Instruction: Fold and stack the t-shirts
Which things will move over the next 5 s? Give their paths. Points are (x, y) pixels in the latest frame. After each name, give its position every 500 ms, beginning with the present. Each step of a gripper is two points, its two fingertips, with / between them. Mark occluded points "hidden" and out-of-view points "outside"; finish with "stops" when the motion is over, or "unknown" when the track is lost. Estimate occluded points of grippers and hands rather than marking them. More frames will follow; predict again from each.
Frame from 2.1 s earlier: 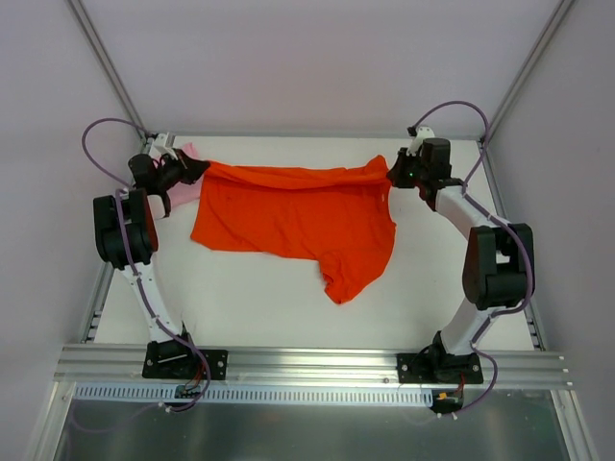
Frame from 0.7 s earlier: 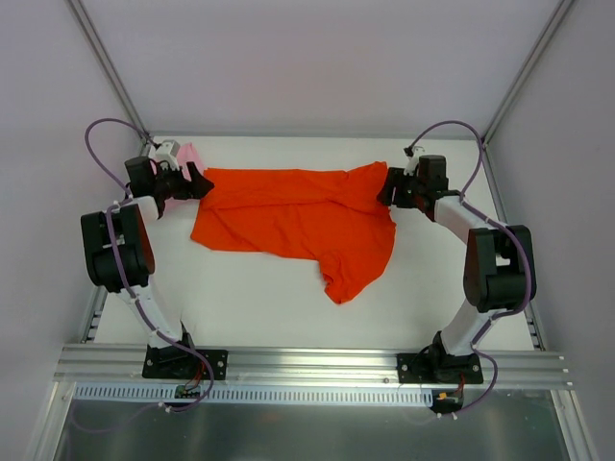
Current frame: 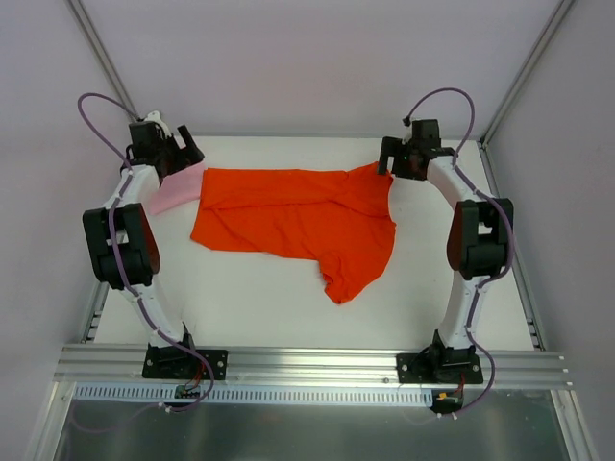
orange t-shirt: (305, 222) (305, 222) (305, 222) (305, 222) (305, 222) (310, 222) (318, 223) (341, 231) (344, 231) (345, 232) (347, 236)
robot's left gripper: (177, 166)/(203, 155) (193, 187)/(218, 177) (186, 196)/(213, 184) (183, 207)/(211, 196) (184, 217)/(212, 206) (184, 230)/(209, 220) (184, 230)/(210, 220) (205, 233)/(228, 224) (222, 255)/(241, 248) (231, 253)/(234, 252) (233, 259)/(234, 258)
robot's right gripper: (377, 172)/(403, 176) (379, 189)/(396, 192) (376, 208)/(400, 214) (385, 214)/(404, 220) (385, 234)/(398, 237) (396, 237)/(396, 237) (413, 238)/(413, 238) (438, 248)/(438, 248) (440, 250)/(440, 250) (440, 250)/(440, 250) (448, 251)/(448, 251)

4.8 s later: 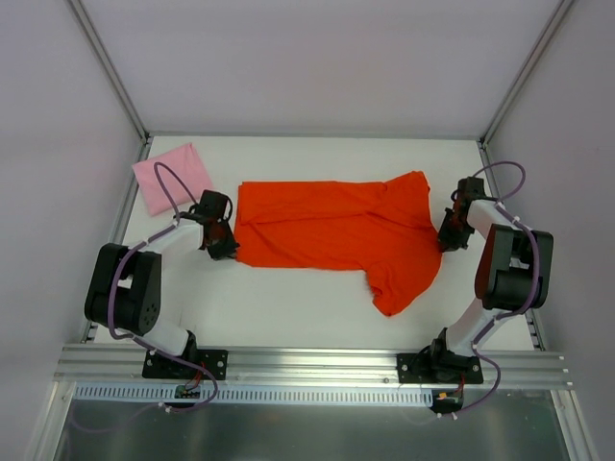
robot's left gripper: (234, 256)/(234, 256) (229, 268)/(229, 267) (218, 277)/(236, 269) (207, 269)/(238, 255) (206, 268)/(236, 253) (203, 267)/(234, 253) (205, 269)/(236, 255) (211, 267)/(240, 253) (214, 268)/(239, 255) (221, 277)/(237, 269) (228, 275)/(229, 275)
robot's right gripper: (442, 250)/(442, 250) (448, 254)/(448, 254) (431, 248)/(460, 261) (415, 279)/(443, 298) (401, 309)/(424, 327) (394, 318)/(410, 328) (400, 322)/(400, 322) (404, 325)/(404, 325) (408, 331)/(408, 331) stops

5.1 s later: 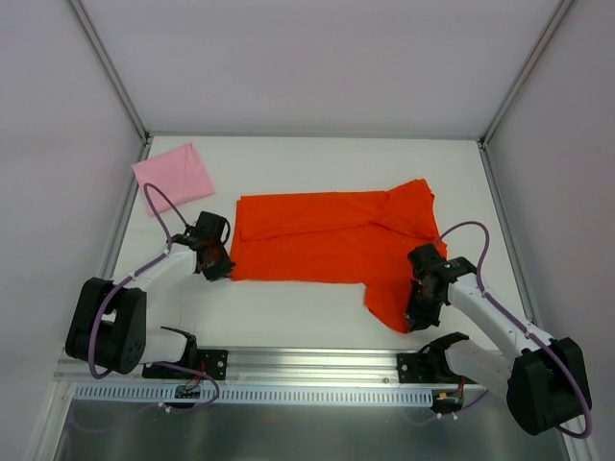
orange t-shirt: (348, 245) (342, 238) (342, 229) (338, 220) (339, 216) (341, 216) (342, 215) stops
robot's left gripper: (228, 274)/(228, 274) (223, 263)/(223, 262) (225, 238)/(226, 238) (225, 224)/(226, 224) (231, 208)/(232, 208) (226, 211)/(227, 211) (224, 212)/(225, 211) (229, 226)/(230, 225) (230, 224)/(230, 223) (220, 220)/(221, 219) (221, 225)/(222, 224)
robot's right gripper: (409, 329)/(409, 329) (405, 283)/(405, 283) (399, 226)/(399, 226) (385, 182)/(385, 182) (387, 175)/(387, 175) (388, 173)/(388, 173) (401, 160)/(401, 160) (414, 174)/(414, 174) (420, 177)/(420, 177) stops

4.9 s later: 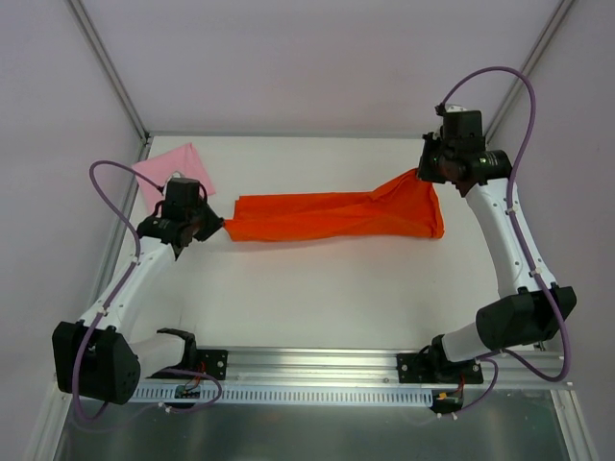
robot's left gripper: (221, 223)/(221, 222) (223, 230)/(224, 229) (223, 221)/(224, 220) (227, 216)/(228, 215) (233, 205)/(234, 204) (235, 208)/(236, 207) (223, 212)/(245, 199) (221, 202)/(248, 188) (252, 211)/(258, 208) (261, 206)/(282, 196) (291, 190)/(311, 182)
robot's right gripper: (420, 172)/(420, 172) (422, 198)/(422, 198) (419, 203)/(419, 203) (412, 177)/(412, 177) (411, 176)/(411, 176) (401, 177)/(401, 177) (402, 182)/(402, 182) (403, 179)/(403, 179) (403, 179)/(403, 179) (400, 189)/(400, 189) (403, 197)/(403, 197)

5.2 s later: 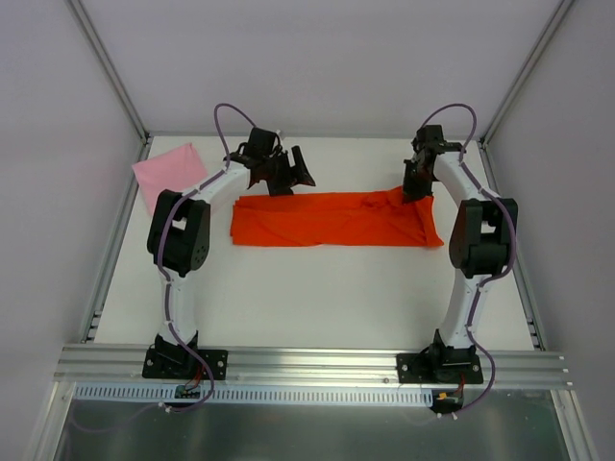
robot's left gripper: (293, 192)/(314, 183) (331, 186)/(349, 177) (359, 196)/(371, 185) (369, 200)/(379, 190) (366, 203)/(375, 193) (370, 199)/(371, 197) (369, 202)/(369, 201) (367, 193)/(368, 192) (363, 192)/(364, 191) (362, 197)/(363, 196) (359, 208)/(359, 207)
robot's right gripper: (405, 202)/(405, 202) (409, 202)/(409, 202) (410, 185)/(410, 185) (409, 184)/(409, 184) (409, 183)/(409, 183) (409, 183)/(409, 183) (409, 183)/(409, 183) (409, 196)/(409, 196) (411, 192)/(411, 192) (411, 212)/(411, 212) (411, 217)/(411, 217)

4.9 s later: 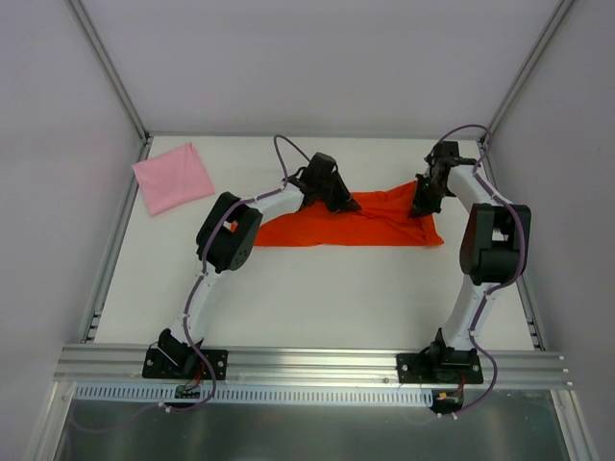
robot's left gripper: (359, 208)/(359, 208) (359, 203)/(360, 203) (352, 219)/(353, 218) (337, 216)/(357, 206) (328, 205)/(351, 199) (293, 212)/(316, 209) (262, 228)/(285, 223) (237, 240)/(257, 233) (236, 238)/(250, 233) (238, 241)/(244, 239) (238, 243)/(242, 241)
robot's right gripper: (411, 217)/(411, 217) (413, 209)/(413, 209) (410, 224)/(410, 224) (405, 212)/(432, 220) (415, 229)/(445, 234) (425, 238)/(444, 239) (431, 236)/(443, 236) (426, 233)/(446, 233) (433, 241)/(447, 241) stops

